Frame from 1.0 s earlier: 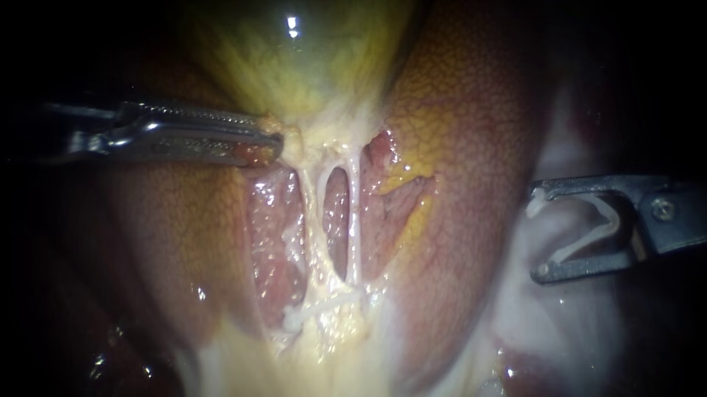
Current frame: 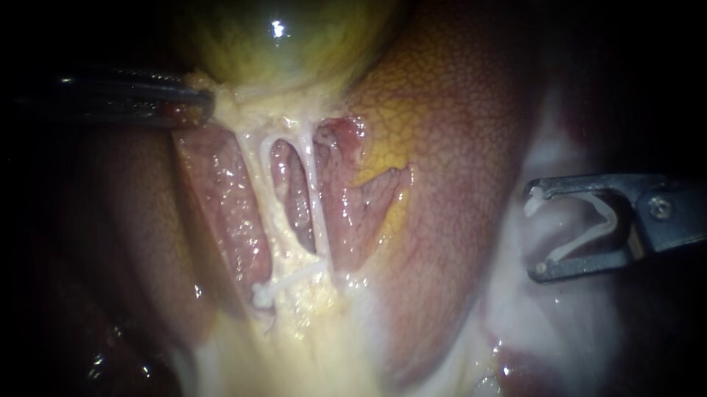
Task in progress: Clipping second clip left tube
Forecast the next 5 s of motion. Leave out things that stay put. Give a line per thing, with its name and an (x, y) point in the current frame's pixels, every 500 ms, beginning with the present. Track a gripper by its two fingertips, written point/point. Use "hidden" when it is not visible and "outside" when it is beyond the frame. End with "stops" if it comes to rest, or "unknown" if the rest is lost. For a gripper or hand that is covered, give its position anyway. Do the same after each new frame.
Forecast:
white surgical clip: (573, 228) (521, 229) (468, 229) (412, 228) (370, 230) (347, 235) (324, 252) (302, 269) (283, 283) (277, 284) (271, 278)
left gripper: (213, 99)/(209, 116) (214, 100)/(209, 117) (214, 101)/(210, 117) (215, 103)/(211, 119) (218, 105)/(213, 121) (219, 106)/(214, 122) (220, 107)/(215, 123) stops
right gripper: (528, 186)/(531, 275) (472, 190)/(481, 280) (417, 193)/(431, 286) (360, 194)/(379, 286) (324, 201)/(337, 283) (305, 208)/(316, 283) (282, 228)/(298, 302) (258, 247)/(280, 320) (238, 263)/(263, 336) (230, 267)/(249, 333) (224, 277)/(232, 312)

